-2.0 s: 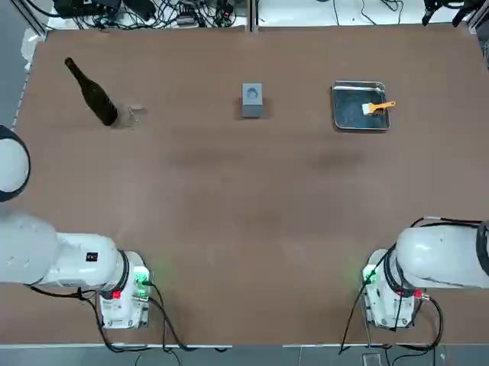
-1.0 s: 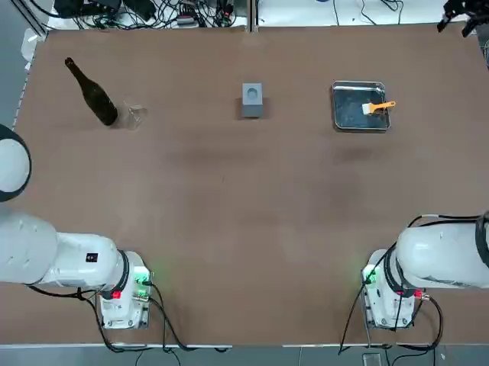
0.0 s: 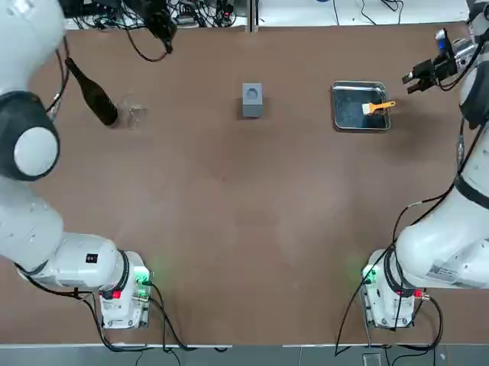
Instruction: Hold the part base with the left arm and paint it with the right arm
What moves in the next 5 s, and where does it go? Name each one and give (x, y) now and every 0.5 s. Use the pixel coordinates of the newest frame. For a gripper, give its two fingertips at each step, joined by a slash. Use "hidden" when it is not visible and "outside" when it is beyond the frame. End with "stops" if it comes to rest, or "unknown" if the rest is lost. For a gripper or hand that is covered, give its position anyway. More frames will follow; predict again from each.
orange paintbrush with white bristles: (377, 107) (377, 107) (377, 107) (377, 107) (377, 107) (377, 107) (376, 107) (376, 107) (375, 101) (377, 89) (373, 94)
left gripper: (170, 53)/(164, 43) (203, 76)/(206, 65) (218, 85)/(223, 73) (231, 90)/(236, 78) (243, 92)/(247, 81) stops
right gripper: (403, 82)/(408, 91) (400, 83)/(402, 95) (395, 91)/(396, 103) (391, 97)/(392, 108) (388, 100)/(390, 109) (388, 98)/(390, 108) (387, 101)/(388, 106) (387, 101)/(387, 105) (386, 94)/(388, 98) (389, 76)/(391, 80) (380, 77)/(383, 79)

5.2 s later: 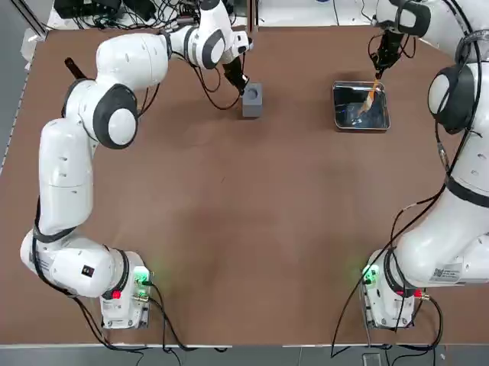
orange paintbrush with white bristles: (371, 96) (361, 97) (345, 98) (357, 102) (375, 96) (370, 71) (348, 49) (326, 45) (303, 58) (286, 72) (280, 83)
right gripper: (376, 78)/(380, 79) (364, 82)/(368, 83) (348, 83)/(351, 84) (361, 87)/(365, 88) (380, 82)/(383, 83) (377, 60)/(380, 63) (360, 40)/(362, 44) (339, 39)/(340, 43) (315, 56)/(315, 59) (298, 71)/(298, 75) (292, 82)/(292, 86)

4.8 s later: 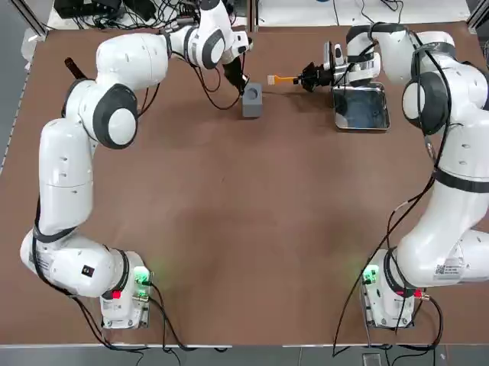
orange paintbrush with white bristles: (282, 79) (277, 88) (275, 98) (275, 110) (275, 115) (274, 115) (275, 103) (276, 85) (285, 60) (323, 53) (357, 69)
left gripper: (242, 94)/(247, 82) (242, 94)/(247, 82) (242, 94)/(247, 82) (242, 94)/(247, 82) (242, 94)/(247, 82) (242, 94)/(247, 82) (242, 94)/(247, 82) (242, 94)/(247, 82) (242, 94)/(247, 82) (242, 94)/(247, 82) (236, 85)/(240, 74)
right gripper: (293, 79)/(293, 83) (289, 86)/(289, 91) (285, 97)/(286, 101) (284, 108)/(285, 113) (285, 113)/(286, 117) (286, 114)/(286, 117) (286, 102)/(286, 105) (286, 85)/(287, 88) (296, 62)/(296, 66) (335, 52)/(335, 56) (370, 65)/(372, 69)

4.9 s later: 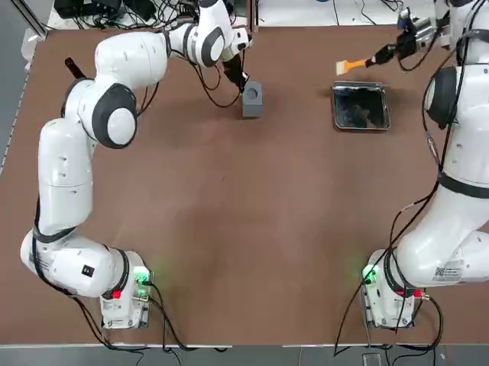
orange paintbrush with white bristles: (352, 66) (376, 85) (377, 104) stops
left gripper: (242, 91)/(247, 80) (210, 57)/(211, 47) (186, 53)/(169, 37) outside outside outside outside outside outside outside outside
right gripper: (365, 61)/(367, 66) (390, 79)/(391, 83) (390, 98)/(392, 103) (392, 98)/(394, 102) (392, 99)/(394, 104) (396, 94)/(399, 101) (404, 86)/(409, 94) (410, 62)/(422, 68) (415, 26)/(437, 30) (413, 8)/(441, 11) (426, 1)/(458, 5)

